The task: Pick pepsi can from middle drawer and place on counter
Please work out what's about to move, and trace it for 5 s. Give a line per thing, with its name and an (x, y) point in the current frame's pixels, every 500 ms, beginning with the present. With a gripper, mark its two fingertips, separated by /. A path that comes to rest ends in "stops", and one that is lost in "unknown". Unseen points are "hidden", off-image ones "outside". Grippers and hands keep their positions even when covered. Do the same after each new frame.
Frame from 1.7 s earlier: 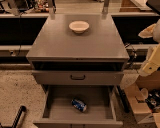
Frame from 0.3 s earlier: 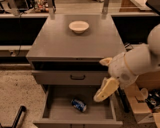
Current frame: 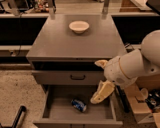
robot gripper: (95, 63)/(92, 102) (91, 71)/(86, 106) (92, 78)/(84, 112) (92, 83)/(83, 116) (90, 82)/(81, 114) (83, 88)/(75, 118) (82, 90)/(72, 118) (79, 93)/(70, 118) (79, 96)/(70, 117) (80, 99)/(71, 116) (84, 102)/(76, 112)

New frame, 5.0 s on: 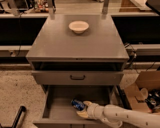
blue pepsi can: (79, 105) (79, 105) (79, 105) (79, 105) (79, 105) (79, 105) (82, 103) (86, 100) (90, 96) (95, 92) (96, 91)
robot gripper: (84, 102)/(76, 112) (85, 100)/(77, 112) (87, 98)/(77, 112) (87, 97)/(76, 111) (85, 98)/(76, 110) (84, 100)/(76, 109) (86, 100)/(79, 108) (90, 97)/(84, 105) (94, 92)/(89, 101) (98, 87)/(94, 97) (99, 86)/(96, 97)

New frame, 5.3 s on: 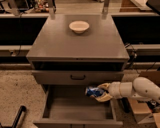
blue pepsi can: (96, 92) (100, 89) (104, 79) (104, 63) (105, 47) (107, 36) (108, 31) (108, 33) (106, 37) stops
robot gripper: (98, 87)/(96, 98) (101, 82)/(101, 95) (105, 72)/(106, 86) (106, 55)/(106, 70) (107, 39)/(106, 53) (110, 29)/(107, 41) (112, 26)/(107, 35) (113, 30)/(106, 37) (111, 33)/(104, 40) (114, 31)/(104, 42) (117, 29)/(104, 45)

